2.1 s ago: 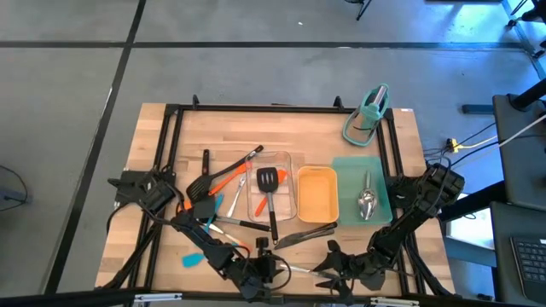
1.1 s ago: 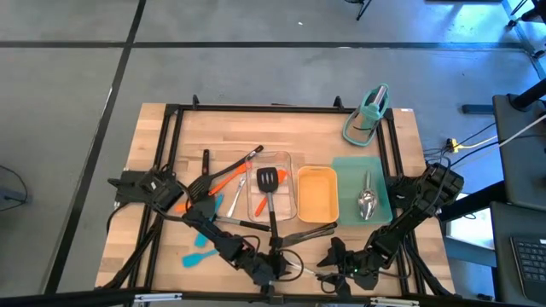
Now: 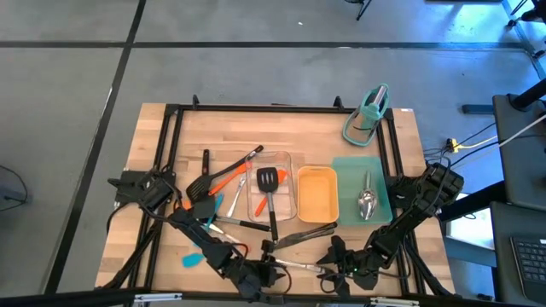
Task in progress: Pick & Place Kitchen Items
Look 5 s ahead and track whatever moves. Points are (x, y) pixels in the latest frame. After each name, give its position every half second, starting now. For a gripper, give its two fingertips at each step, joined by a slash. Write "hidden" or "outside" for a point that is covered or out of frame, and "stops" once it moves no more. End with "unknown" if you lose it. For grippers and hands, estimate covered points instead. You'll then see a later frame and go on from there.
robot's left gripper: (288, 268)/(287, 274) (293, 267)/(292, 273) (293, 261)/(292, 267) (291, 258)/(290, 264) (287, 260)/(286, 266) (289, 262)/(286, 270) (289, 261)/(286, 271) (285, 264)/(283, 274) (282, 260)/(281, 269) (281, 258)/(281, 262) (281, 258)/(281, 260)
robot's right gripper: (316, 277)/(316, 264) (319, 270)/(320, 257) (314, 262)/(316, 249) (313, 263)/(314, 250) (309, 263)/(311, 251) (309, 265)/(310, 251) (309, 266)/(310, 252) (304, 277)/(304, 261) (305, 277)/(305, 261) (306, 276)/(306, 261) (307, 271)/(307, 256)

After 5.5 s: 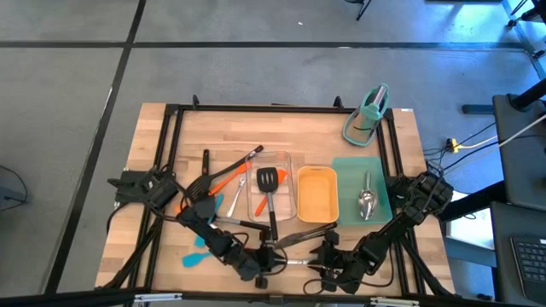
robot's right gripper: (308, 266)/(310, 252) (308, 267)/(310, 253) (308, 267)/(310, 253) (308, 267)/(310, 253) (308, 268)/(309, 254) (307, 267)/(309, 253) (308, 267)/(309, 253) (307, 265)/(309, 251) (306, 265)/(308, 251) (305, 262)/(306, 254) (304, 264)/(305, 262)

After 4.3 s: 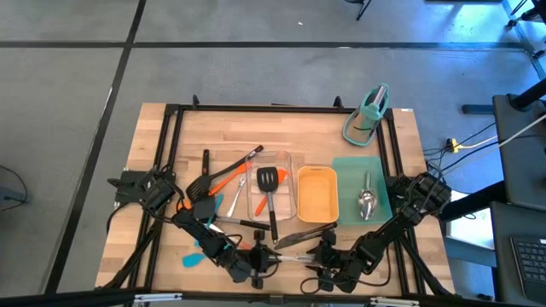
silver table knife: (293, 258) (291, 257) (291, 259) (291, 260) (290, 261) (286, 258) (282, 262) (280, 262) (274, 259) (259, 251) (256, 246)
robot's left gripper: (281, 256)/(281, 260) (281, 253)/(281, 257) (281, 251)/(281, 252) (286, 257)/(286, 263) (285, 261)/(284, 271) (285, 260)/(284, 270) (285, 256)/(284, 265) (284, 260)/(283, 261) (274, 260)/(274, 261) (262, 254)/(262, 255) (256, 239)/(257, 240)
robot's right gripper: (306, 264)/(308, 251) (304, 263)/(305, 260) (305, 264)/(305, 263) (305, 264)/(305, 263) (305, 262)/(305, 262) (300, 262)/(300, 262) (296, 264)/(296, 264) (297, 264)/(297, 264) (295, 261)/(297, 250) (305, 271)/(307, 257) (305, 274)/(310, 260)

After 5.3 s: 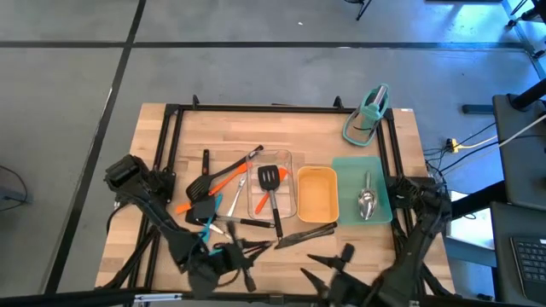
silver table knife: (264, 246) (279, 286) (270, 303) (275, 295) (296, 271) (301, 244) (288, 222) (280, 212) (279, 211) (278, 207) (278, 201)
robot's left gripper: (272, 243)/(272, 244) (279, 283)/(279, 284) (266, 305)/outside (277, 297)/(276, 299) (300, 266)/(300, 268) (300, 241)/(300, 242) (286, 223)/(286, 225) (276, 211)/(276, 212) (276, 214)/(276, 215) (277, 211)/(277, 212) (277, 203)/(277, 206)
robot's right gripper: (300, 269)/(306, 256) outside outside outside/(283, 293) (293, 277)/(299, 264) (301, 249)/(307, 236) (285, 228)/(287, 216) (276, 217)/(277, 203) (274, 212)/(273, 199) (273, 207)/(273, 203) (274, 197)/(274, 197)

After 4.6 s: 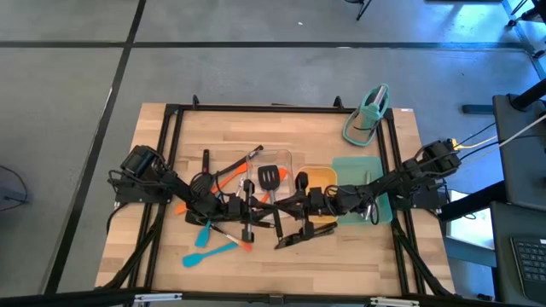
silver table knife: (277, 206) (278, 200) (298, 180) (317, 176) (319, 192) (322, 190) (321, 196) (320, 197) (319, 197) (325, 202) (331, 206)
robot's left gripper: (277, 208)/(277, 210) (275, 202)/(276, 207) (265, 203)/(267, 211) (252, 213)/(255, 219) stops
robot's right gripper: (273, 204)/(273, 203) (276, 194)/(276, 194) (300, 174)/(300, 173) (313, 176)/(313, 176) (314, 189)/(314, 189) (316, 185)/(316, 185) (316, 193)/(316, 193) (313, 192)/(314, 191) (311, 191)/(312, 191) (313, 178)/(314, 178) (331, 201)/(331, 201)

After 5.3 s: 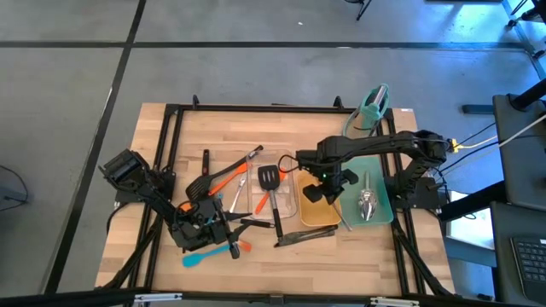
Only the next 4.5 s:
silver table knife: (335, 209) (334, 207) (324, 198) (321, 203) stops
robot's left gripper: (253, 215)/(255, 221) (252, 217)/(254, 224) (252, 217)/(254, 224) (252, 217)/(254, 224) (252, 217)/(254, 224) (253, 220)/(255, 226) (259, 239)/(260, 246) (271, 252)/(270, 259) (292, 271)/(292, 279) (292, 267)/(293, 275)
robot's right gripper: (329, 204)/(330, 204) (328, 204)/(328, 204) (324, 201)/(327, 199) (309, 194)/(315, 190) (288, 189)/(291, 183) (289, 216)/(289, 207) (297, 258)/(296, 247) (302, 270)/(302, 261) (306, 288)/(305, 278) (316, 247)/(319, 239)

